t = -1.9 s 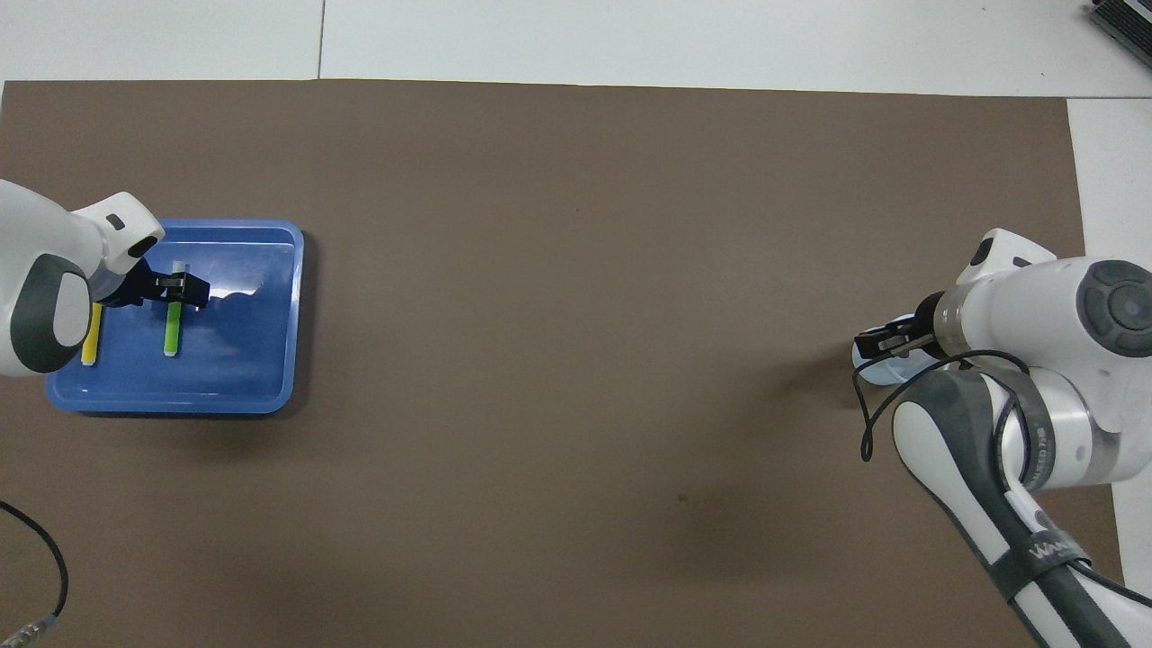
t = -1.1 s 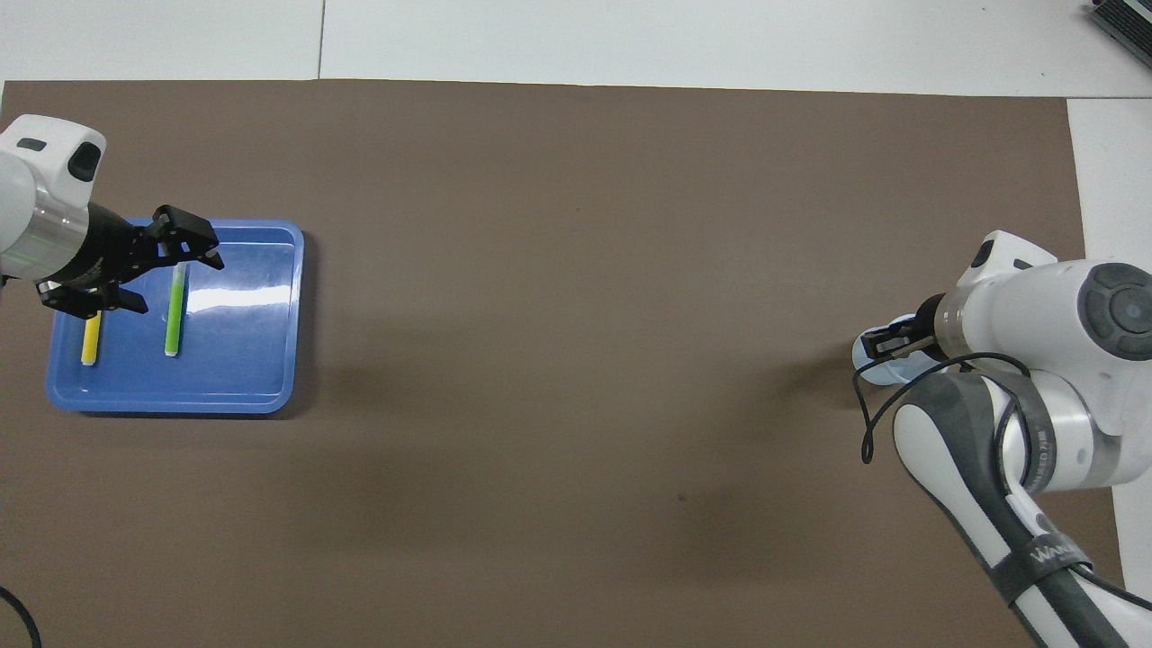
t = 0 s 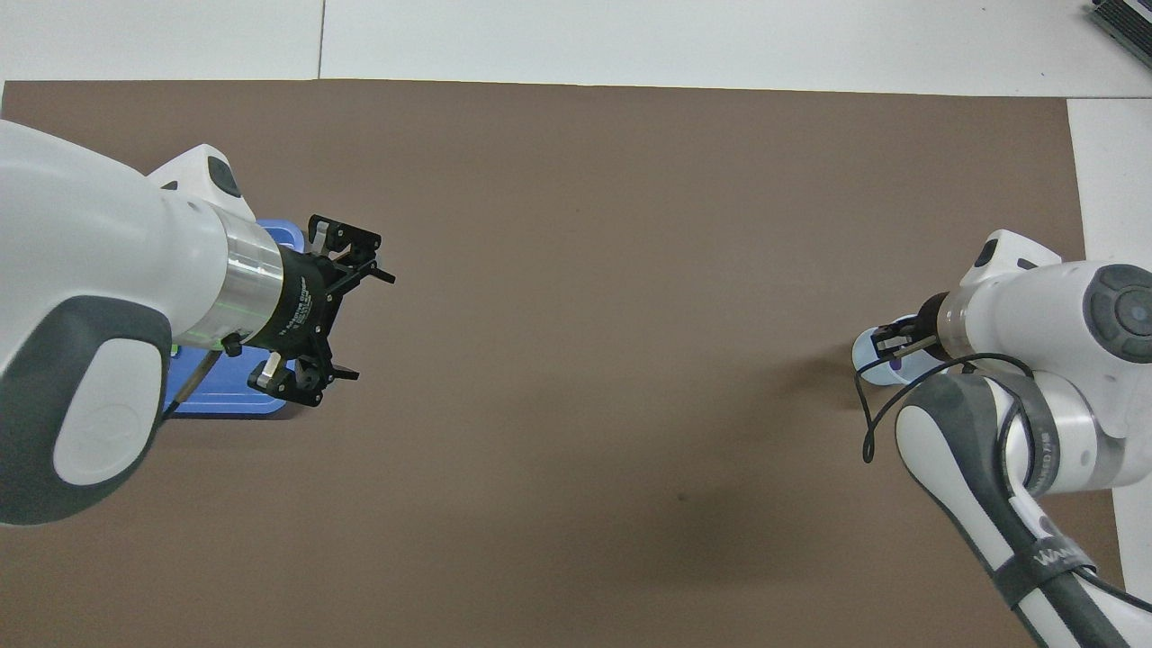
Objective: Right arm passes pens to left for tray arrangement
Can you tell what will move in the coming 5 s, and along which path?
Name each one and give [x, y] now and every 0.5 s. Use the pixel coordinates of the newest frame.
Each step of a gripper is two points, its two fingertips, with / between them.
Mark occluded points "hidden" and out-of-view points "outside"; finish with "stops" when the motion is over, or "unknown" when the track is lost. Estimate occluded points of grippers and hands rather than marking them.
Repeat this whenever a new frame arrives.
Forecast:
purple pen: hidden hidden hidden [952, 360] [966, 362] [916, 380] [846, 383] [768, 375] [678, 364] [605, 359] [589, 362]
robot's left gripper: [383, 279]/[350, 367] [394, 287]/[386, 378] [387, 272]/[396, 362] [382, 268]/[397, 356] [382, 269]/[397, 357] [382, 271]/[397, 359] [381, 279]/[396, 366] [381, 283]/[396, 369] [380, 285]/[396, 371] [394, 293]/[411, 378] [436, 317]/[468, 400]
robot's right gripper: [899, 328]/[885, 332] [909, 329]/[895, 334] [931, 326]/[917, 331] [967, 323]/[952, 328] [998, 326]/[981, 331] [949, 349]/[934, 346] [894, 353]/[882, 343] [819, 352]/[810, 337] [740, 348]/[734, 331] [649, 355]/[646, 337] [646, 356]/[643, 337]

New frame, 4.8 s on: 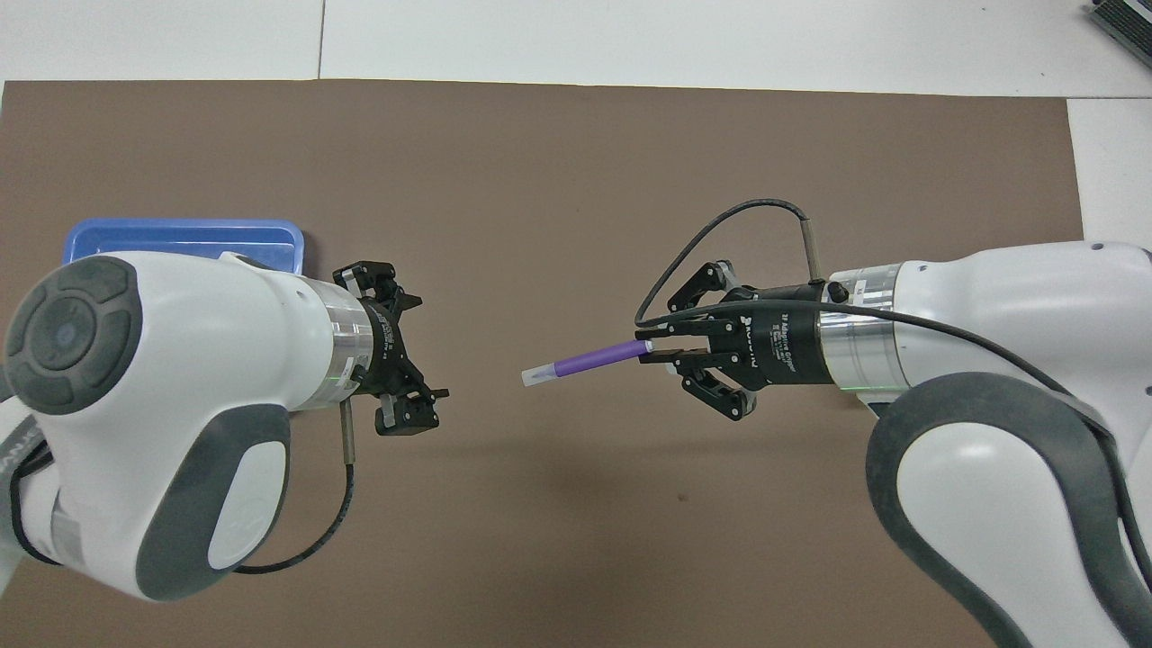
purple pen: [589, 362] [589, 362] [589, 362] [589, 362] [589, 364] [592, 372] [594, 380] [563, 382] [426, 368] [291, 364] [203, 355]
robot's left gripper: [412, 305]/[437, 389] [480, 318]/[522, 401] [545, 306]/[584, 387] [571, 327]/[600, 398] [588, 350]/[606, 400] [585, 365]/[591, 381] [586, 366]/[591, 381] [573, 368]/[575, 384] [447, 342]/[444, 357] [279, 351]/[268, 363] [209, 347]/[195, 352]
robot's right gripper: [645, 356]/[642, 337] [646, 356]/[643, 337] [646, 356]/[643, 337] [646, 356]/[643, 337] [646, 357]/[642, 339] [645, 366]/[641, 348] [646, 367]/[642, 349] [662, 393]/[644, 317] [751, 395]/[704, 328] [857, 361]/[783, 338] [946, 312]/[864, 316]

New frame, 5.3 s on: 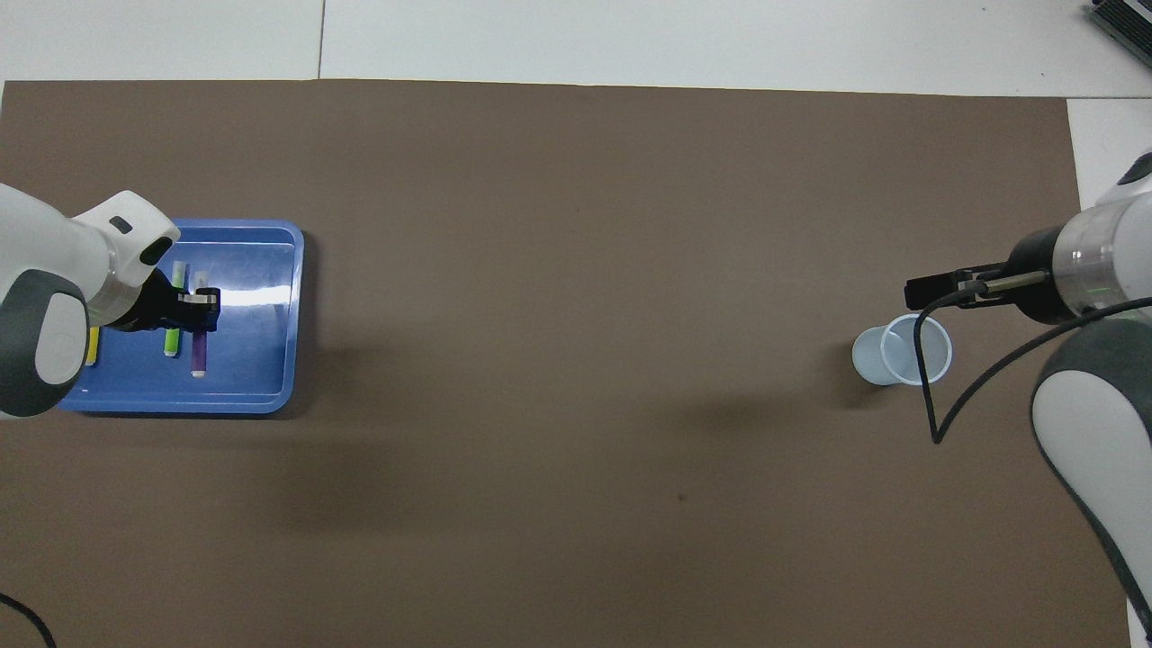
purple pen: [200, 331] [228, 322] [249, 323] stops
robot's left gripper: [208, 321]/[195, 323] [243, 319]/[231, 319] [248, 320]/[228, 320] [242, 311]/[176, 314] [182, 321]/[99, 323] [107, 340]/[5, 346] [92, 311]/outside [80, 295]/outside [101, 306]/[0, 316] [112, 324]/[14, 334] [106, 321]/[7, 332]
robot's right gripper: [998, 287]/[912, 296] [1049, 271]/[959, 277] [1077, 261]/[986, 269] [1096, 256]/[1003, 264] [1098, 266]/[1004, 274] [1093, 264]/[999, 274] [1073, 271]/[979, 284] [1077, 284]/[983, 297] [1077, 283]/[983, 296] [1081, 282]/[986, 295] [1087, 283]/[991, 295]

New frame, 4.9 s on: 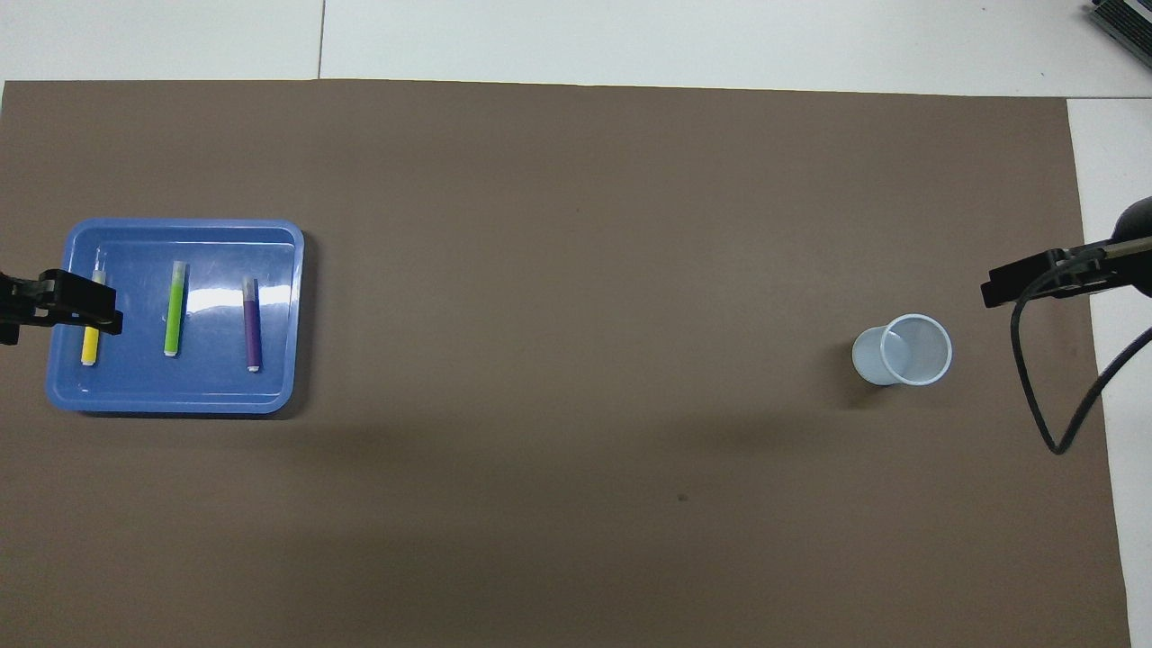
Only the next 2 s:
robot's left gripper: [109, 322]/[11, 333] [107, 319]/[9, 330] [141, 310]/[45, 317] [140, 301]/[41, 306] [137, 299]/[37, 304]

